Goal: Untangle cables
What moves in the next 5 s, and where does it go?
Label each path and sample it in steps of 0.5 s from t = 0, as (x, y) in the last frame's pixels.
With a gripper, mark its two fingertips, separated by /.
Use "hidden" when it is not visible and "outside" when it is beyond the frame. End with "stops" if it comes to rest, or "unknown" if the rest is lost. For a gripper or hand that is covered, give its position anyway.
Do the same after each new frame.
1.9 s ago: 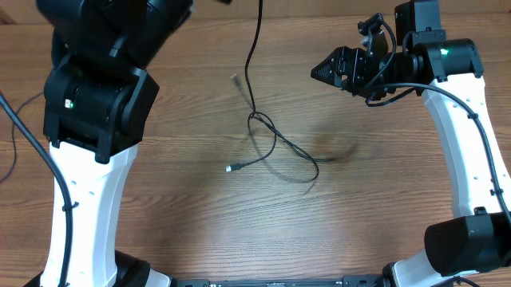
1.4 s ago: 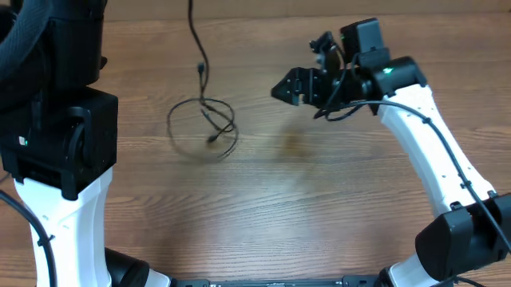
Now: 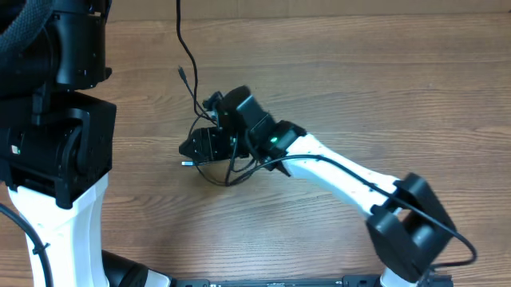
long black cable: (204, 104) (196, 112) (194, 120) (192, 128) (254, 104) (206, 111) (109, 138) (69, 149) (58, 137) (54, 124) (54, 124)
short black USB cable: (206, 132) (211, 132) (210, 134) (208, 137) (381, 127) (448, 129) (444, 134) (441, 133) (407, 111) (335, 72) (319, 75)
robot's left gripper: outside outside outside outside (72, 35)/(72, 35) outside outside outside (192, 42)/(214, 43) (256, 39)/(271, 46) (328, 30)/(334, 54)
robot's right gripper: (184, 146)/(202, 144) (280, 133)/(281, 133) (259, 130)/(280, 135) (271, 153)/(271, 153) (502, 87)/(502, 87) outside (444, 100)/(444, 100) (441, 108)/(441, 108) (359, 82)/(359, 82) outside outside

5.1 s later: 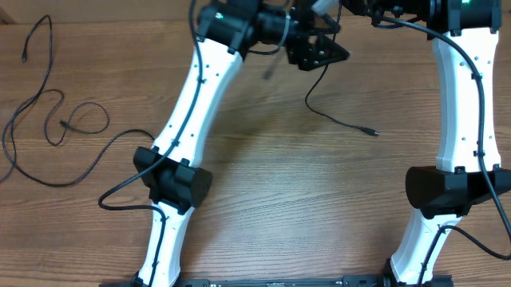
short black USB cable: (318, 76) (302, 67) (87, 53) (81, 100) (96, 113) stops
robot's left gripper: (339, 31)/(347, 54) (321, 28)/(321, 28) outside (32, 68)/(71, 47) (67, 53)/(117, 34) (72, 132)/(133, 120) (114, 169)/(160, 154) (128, 171)/(170, 156) (142, 178)/(181, 165) (148, 182)/(185, 170) (149, 177)/(186, 164)
robot's right gripper: outside outside/(369, 17) (370, 21)/(397, 43) (357, 29)/(387, 49) (362, 45)/(403, 62) (403, 51)/(450, 69) (372, 135)/(409, 151) (360, 115)/(394, 126) (345, 120)/(377, 125) (388, 121)/(425, 132) (362, 159)/(395, 162)

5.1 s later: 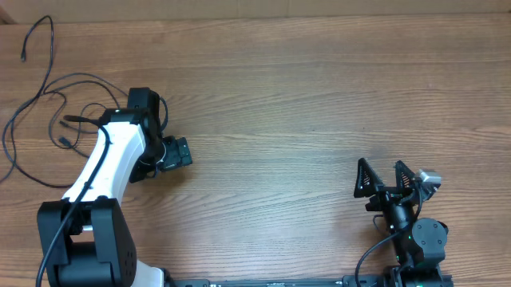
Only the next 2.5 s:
robot's left gripper: (149, 177)/(186, 164) (148, 177)/(184, 165) (117, 121)/(163, 115) (126, 172)/(169, 167) stops

